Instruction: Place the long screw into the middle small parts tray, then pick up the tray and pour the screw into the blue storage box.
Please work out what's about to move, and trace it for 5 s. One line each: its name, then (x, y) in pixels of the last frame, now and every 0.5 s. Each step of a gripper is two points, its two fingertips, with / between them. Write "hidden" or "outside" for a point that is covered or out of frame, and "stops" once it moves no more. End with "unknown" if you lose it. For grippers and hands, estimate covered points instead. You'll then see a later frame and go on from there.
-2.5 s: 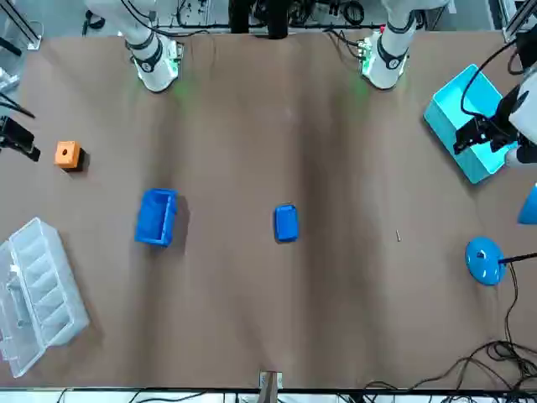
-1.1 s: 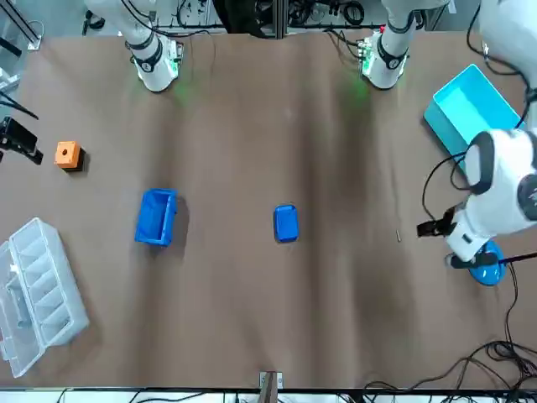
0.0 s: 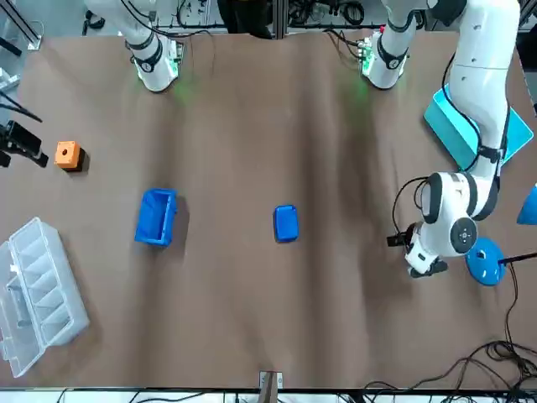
left gripper: (45, 165)/(7, 165) (44, 164)/(6, 164) (50, 161)/(13, 165) (57, 163)/(20, 167) (55, 164)/(18, 168) (56, 164)/(18, 168) (56, 164)/(18, 168) (65, 160)/(28, 167) (98, 174)/(64, 184) (130, 189)/(99, 201) (183, 200)/(160, 211)
right gripper: (388, 243)/(403, 243) (388, 240)/(403, 240) (394, 239)/(399, 239) (394, 238)/(398, 238) (395, 240)/(399, 240) (381, 235)/(385, 236) (324, 216)/(327, 217) (284, 217)/(287, 218) (281, 218)/(286, 219) (279, 219)/(285, 221) (294, 207)/(301, 209)

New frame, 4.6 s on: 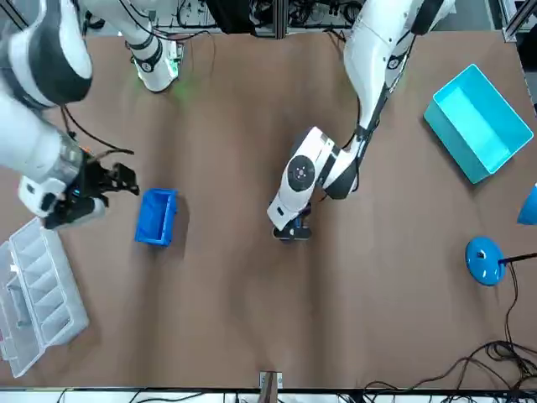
left gripper: (137, 191)/(107, 204) (195, 202)/(174, 212) (248, 212)/(234, 219) (274, 215)/(265, 220) (280, 211)/(273, 218) (279, 213)/(273, 218) (279, 214)/(274, 219) (279, 214)/(276, 219) stops
right gripper: (279, 219)/(285, 221) (297, 204)/(304, 206) (326, 189)/(336, 191) (394, 174)/(416, 173) (443, 157)/(479, 159) (452, 146)/(490, 148) (454, 140)/(492, 143) (455, 141)/(494, 144) (459, 145)/(499, 147) stops

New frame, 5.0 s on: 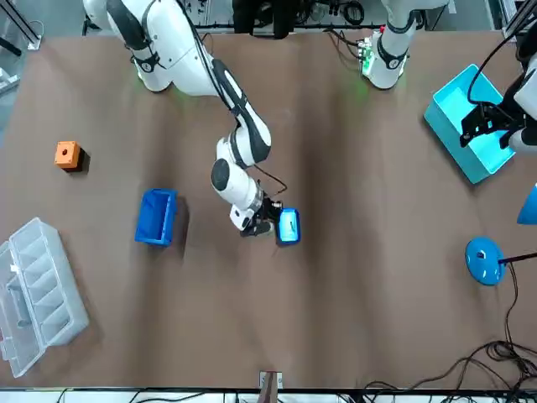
small blue parts tray: (289, 227) (282, 235) (241, 236) (193, 235) (153, 227) (136, 213) (134, 208) (143, 209) (155, 212) (165, 214) hidden
left gripper: (282, 215)/(279, 219) (276, 222)/(275, 226) (233, 223)/(232, 227) (182, 223)/(181, 228) (141, 217)/(141, 221) (124, 204)/(124, 209) (123, 200)/(124, 205) (133, 202)/(134, 207) (147, 207)/(148, 211) (156, 209)/(158, 213) (153, 202)/(155, 206)

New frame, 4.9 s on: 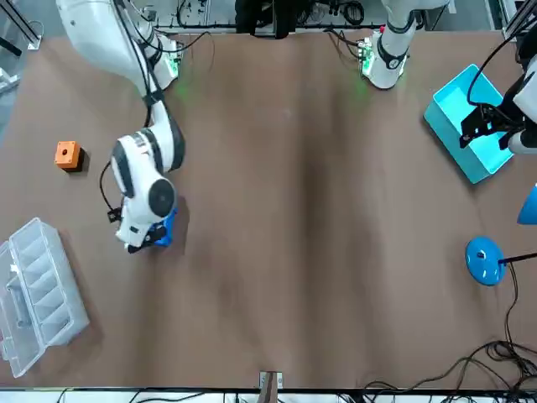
small blue parts tray: hidden (166, 206) (212, 212) (250, 218) (282, 221) (292, 217) (291, 219) stops
left gripper: (151, 205)/(153, 209) (163, 190)/(162, 195) (204, 195)/(203, 200) (243, 202)/(242, 207) (276, 207)/(275, 211) (287, 204)/(286, 208) (286, 207)/(285, 211) (286, 208)/(285, 215) (261, 211)/(261, 220) (184, 206)/(184, 220) (101, 196)/(87, 181)

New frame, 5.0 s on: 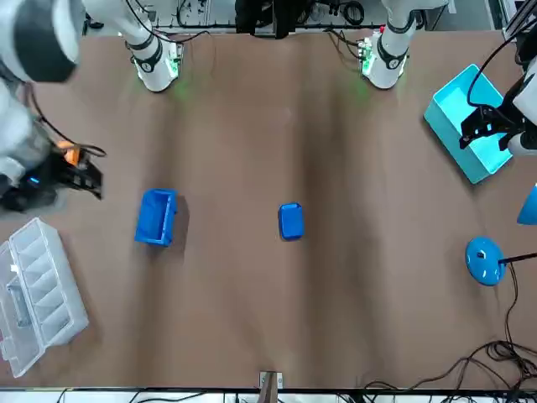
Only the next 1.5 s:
left gripper: (101, 196)/(87, 181) (49, 160)/(8, 162) (45, 162)/(4, 165) (45, 163)/(4, 165)

